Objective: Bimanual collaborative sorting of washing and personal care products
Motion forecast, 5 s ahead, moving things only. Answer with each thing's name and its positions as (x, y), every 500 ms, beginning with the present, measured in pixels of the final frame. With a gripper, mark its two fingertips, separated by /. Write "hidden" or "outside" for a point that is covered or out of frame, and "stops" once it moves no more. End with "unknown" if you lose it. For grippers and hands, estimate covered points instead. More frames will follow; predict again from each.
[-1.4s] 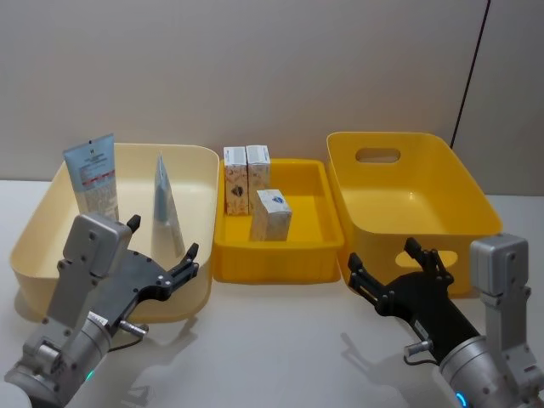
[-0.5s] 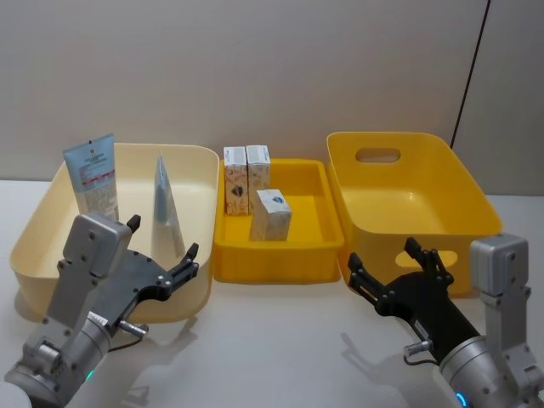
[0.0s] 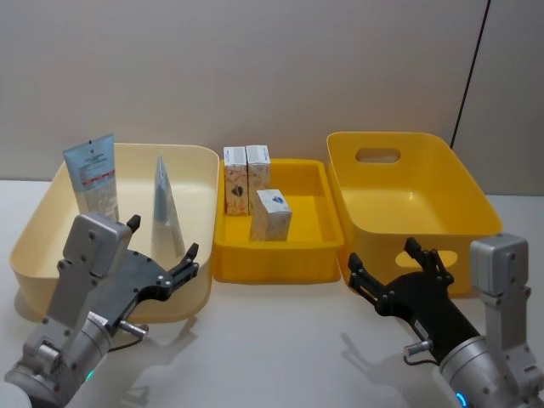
robot's right gripper: (355, 259)/(410, 242) (350, 244)/(406, 227) (318, 180)/(377, 165) (266, 164)/(325, 151) (250, 171)/(305, 162) (248, 191)/(300, 184) (246, 207)/(297, 202) (242, 216)/(292, 211) (237, 212)/(286, 208) (243, 210)/(276, 208) (250, 210)/(270, 209)

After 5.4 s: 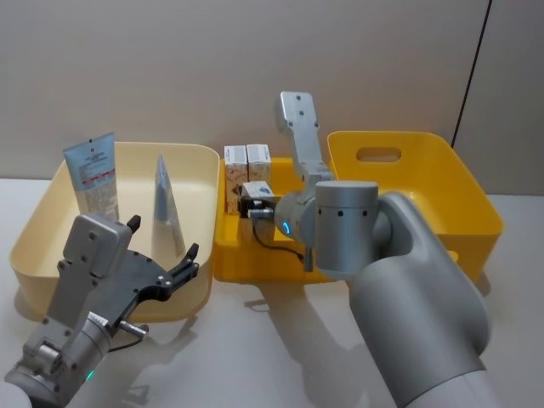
small white carton with blue logo: (257, 213) (259, 174) (313, 122) (381, 138) (418, 182) (434, 244) stops
robot's left gripper: (138, 213)/(194, 241) (138, 213)/(194, 241) (138, 213)/(194, 241) (138, 213)/(194, 241) (138, 213)/(194, 241) (138, 209)/(194, 238) (152, 150)/(207, 181) (168, 135)/(221, 164) (158, 131)/(213, 159) (151, 145)/(205, 167) (138, 161)/(192, 180)
robot's right gripper: (248, 203)/(268, 201) (252, 152)/(273, 152) (308, 100)/(330, 100) (383, 83)/(406, 84) (451, 87)/(499, 91) (483, 91)/outside (494, 93)/outside (497, 93)/outside stops

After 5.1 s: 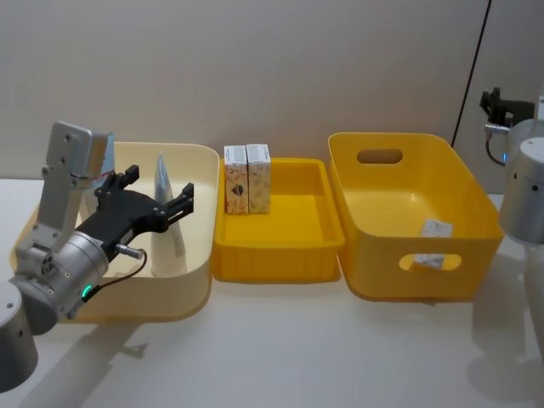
light blue and white tube: (167, 218) (167, 218) (167, 218) (167, 218) (166, 218) (163, 218) (162, 218) (162, 217) (162, 214) (162, 213) (175, 206)
robot's left gripper: (135, 164)/(189, 182) (133, 178)/(185, 195) (135, 192)/(185, 210) (141, 195)/(188, 215) (144, 196)/(187, 215) (154, 200)/(178, 211) (157, 202)/(173, 209) (158, 202)/(172, 209) (158, 202)/(172, 209) (159, 202)/(173, 208) (172, 196)/(186, 203)

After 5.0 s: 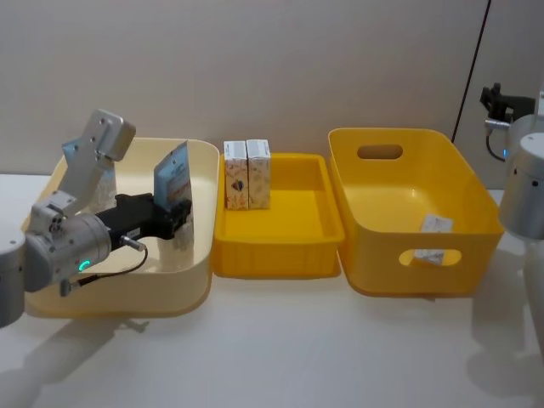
light blue and white tube: (175, 206) (177, 194) (179, 146) (181, 97) (183, 49) (193, 34) (193, 36) (192, 42) (192, 45) (194, 47) (196, 49)
robot's left gripper: (172, 196)/(186, 203) (176, 178)/(190, 185) (160, 148)/(174, 158) (161, 85)/(177, 96) (181, 27)/(197, 38) (190, 9)/(206, 20) (195, 12)/(212, 23) (191, 22)/(208, 32) (186, 27)/(203, 37) (187, 30)/(203, 40) (190, 32)/(206, 42)
robot's right gripper: (499, 94)/outside (499, 94)/outside (499, 93)/outside (478, 77)/(540, 80) (432, 69)/(492, 65) (397, 70)/(455, 62) (367, 66)/(424, 54) (319, 81)/(372, 60) (271, 115)/(316, 80) (262, 120)/(305, 83) (246, 131)/(291, 94)

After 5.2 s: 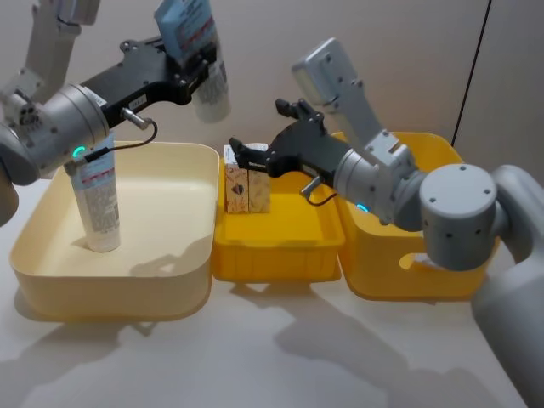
light blue and white tube: (196, 49) (215, 51) (224, 60) (229, 70) (230, 72) (231, 74) (232, 75) (232, 74) (231, 74) (234, 73) (247, 73)
robot's left gripper: (196, 30)/(212, 41) (217, 30)/(232, 42) (227, 39)/(242, 51) (231, 49)/(245, 60) (231, 57)/(246, 69) (231, 60)/(245, 71) (231, 60)/(245, 71) (231, 60)/(245, 71) (231, 60)/(245, 71) (226, 56)/(253, 77) (217, 49)/(262, 84)
robot's right gripper: (236, 143)/(279, 105) (221, 153)/(265, 114) (217, 147)/(263, 110) (207, 141)/(254, 105) (205, 127)/(254, 93) (207, 117)/(251, 87) (211, 112)/(246, 89) (213, 110)/(245, 88) (213, 110)/(245, 88) (213, 109)/(245, 88) (222, 108)/(254, 86)

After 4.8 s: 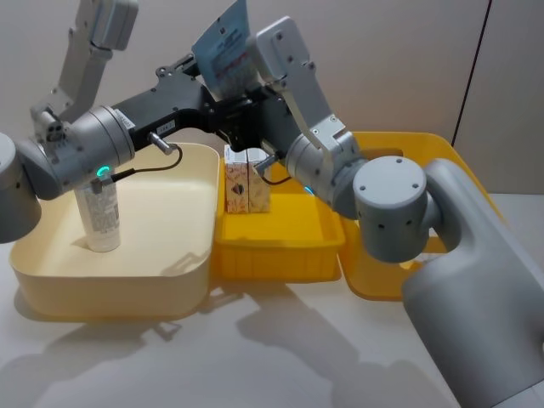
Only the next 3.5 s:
light blue and white tube: (235, 72) (264, 74) (340, 56) (380, 83) (397, 139) (413, 195) (434, 223) (438, 227)
robot's right gripper: (215, 108)/(247, 87) (247, 110)/(279, 89) (317, 92)/(350, 72) (397, 67)/(433, 52) (405, 95)/(440, 84) (373, 128)/(421, 116) (362, 139)/(411, 128) (359, 142)/(408, 131)

